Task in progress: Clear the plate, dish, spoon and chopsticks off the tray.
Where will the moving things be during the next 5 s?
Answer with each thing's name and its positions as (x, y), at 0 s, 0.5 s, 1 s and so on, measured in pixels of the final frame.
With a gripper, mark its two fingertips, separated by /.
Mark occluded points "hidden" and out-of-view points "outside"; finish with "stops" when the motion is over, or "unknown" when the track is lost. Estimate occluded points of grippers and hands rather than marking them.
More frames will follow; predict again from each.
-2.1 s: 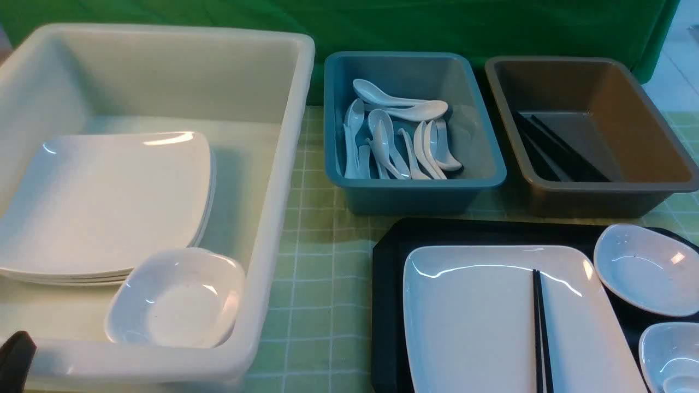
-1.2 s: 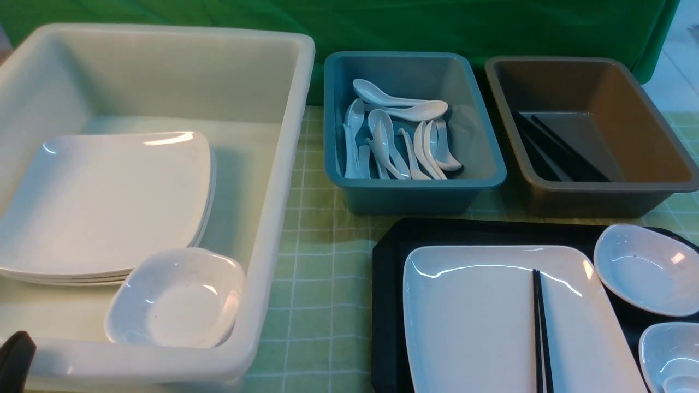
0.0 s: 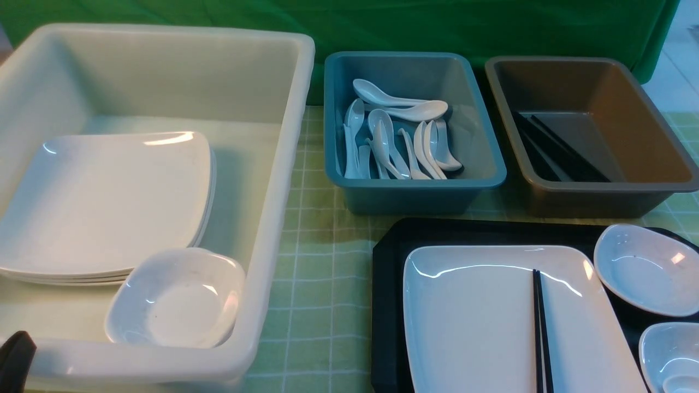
white soup spoon: (684, 388) (684, 388) (684, 388) (684, 388) (684, 388) (684, 388) hidden (625, 128) (506, 85) (406, 108) (401, 136)
robot's right gripper: outside outside outside outside outside outside outside outside (457, 119)/(464, 117) (419, 121)/(443, 116) (511, 78)/(512, 78)

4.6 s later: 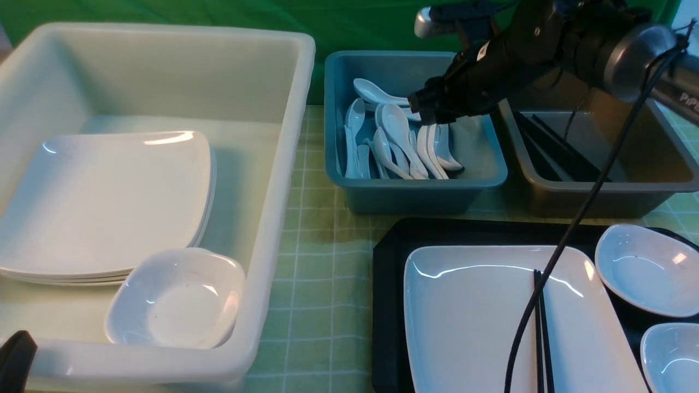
pair of black chopsticks: (543, 341) hidden hidden hidden hidden (558, 255) (579, 120) (569, 109) (556, 148) stops
robot's right gripper: (424, 117)/(445, 113) (536, 141)/(537, 141) outside/(549, 390) outside outside (547, 330)/(559, 327) (597, 79)/(607, 80) (551, 122)/(576, 121) (656, 118)/(657, 118) outside (674, 284)/outside

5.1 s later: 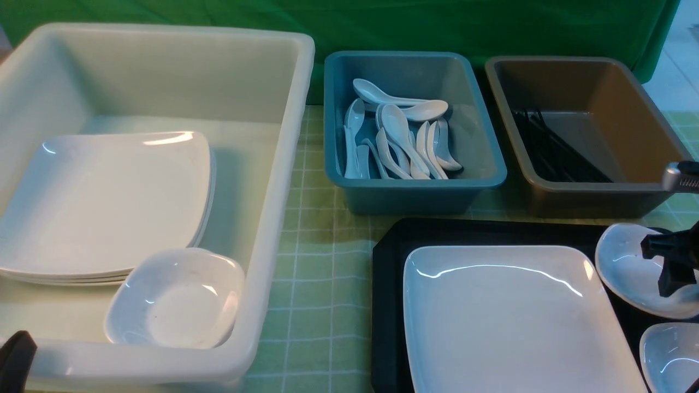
small white dish: (651, 270) (651, 270) (651, 270) (648, 266) (674, 268) (693, 261) (695, 240) (641, 217) (427, 186) (248, 192) (195, 245)
robot's right gripper: (666, 288)/outside (673, 274)/outside (678, 296)/outside (669, 292)/outside outside outside outside outside (561, 62)/(563, 63) (261, 119)/(264, 119) (196, 170)/(198, 170)

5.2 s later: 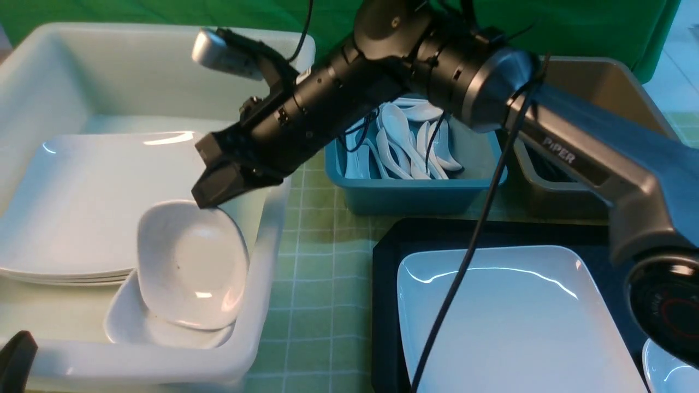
small white dish: (192, 264) (185, 282) (177, 295) (171, 298) stops
small white dish: (686, 370) (686, 370) (686, 370) (686, 370) (686, 370) (686, 370) (686, 370) (686, 370) (688, 369) (694, 324) (581, 288)
robot's right gripper: (202, 196)/(204, 196) (204, 216)/(211, 215) (214, 196)/(236, 186) (305, 81)/(308, 78) (615, 37)/(616, 37) outside outside outside outside outside outside

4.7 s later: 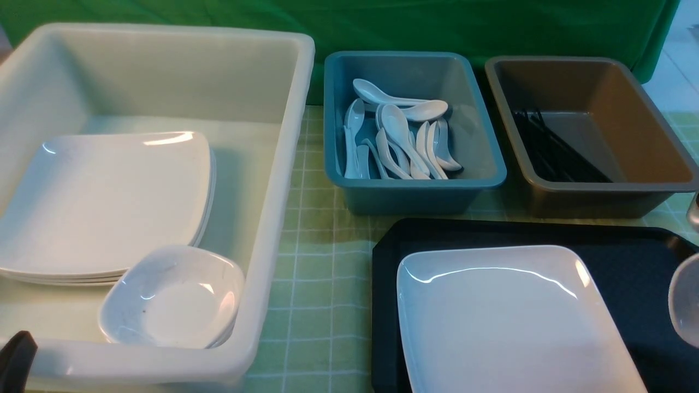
small white dish: (697, 301) (504, 278) (311, 255) (160, 241) (172, 259) (185, 277) (174, 292) stops
robot's left gripper: outside/(24, 341) outside/(24, 341) outside/(24, 341) outside/(24, 341) outside/(24, 341) outside/(24, 341) outside/(24, 341) outside/(24, 341) outside/(24, 341) (1, 333)/(22, 326) outside
robot's right gripper: outside (608, 63)/(611, 60) (266, 161)/(269, 159) (205, 224)/(208, 223) (215, 245)/(219, 242) (208, 254)/(230, 234) (203, 189)/(227, 166) outside outside outside outside

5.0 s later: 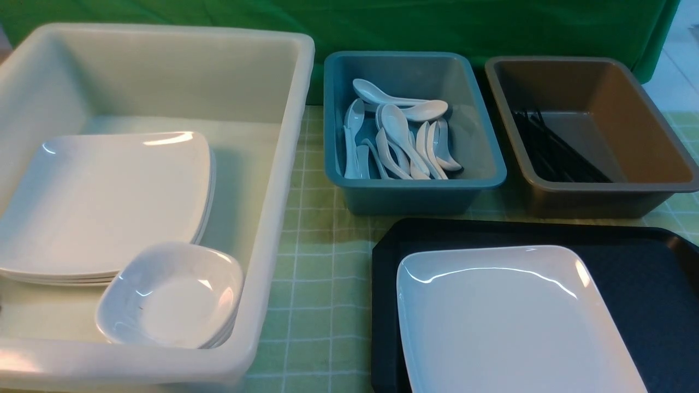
white square plate: (513, 333) (513, 333) (513, 333) (513, 333) (513, 333) (522, 328) (536, 322) (544, 306) (550, 283) (499, 240) (221, 117)
robot's left gripper: outside (92, 217)/(92, 217) (345, 341)/(347, 341) outside outside (432, 389)/(469, 376) (439, 368)/(467, 357) (450, 356)/(455, 354) (471, 314)/(474, 313) (397, 210)/(400, 209) (29, 115)/(31, 112)

